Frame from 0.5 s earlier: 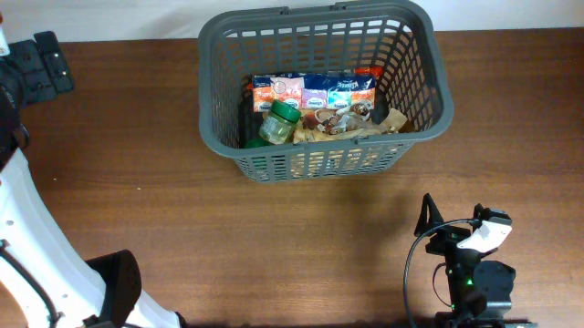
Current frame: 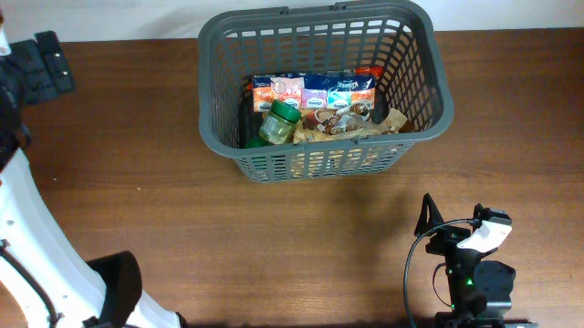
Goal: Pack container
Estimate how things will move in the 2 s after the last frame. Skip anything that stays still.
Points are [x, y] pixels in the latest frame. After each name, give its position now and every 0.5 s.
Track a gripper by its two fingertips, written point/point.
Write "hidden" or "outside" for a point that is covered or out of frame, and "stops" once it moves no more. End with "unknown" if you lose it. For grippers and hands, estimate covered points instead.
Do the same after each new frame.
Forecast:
robot's left gripper: outside/[53, 58] outside/[83, 80] [122, 202]/[178, 192] [138, 208]/[189, 200] [138, 208]/[189, 200]

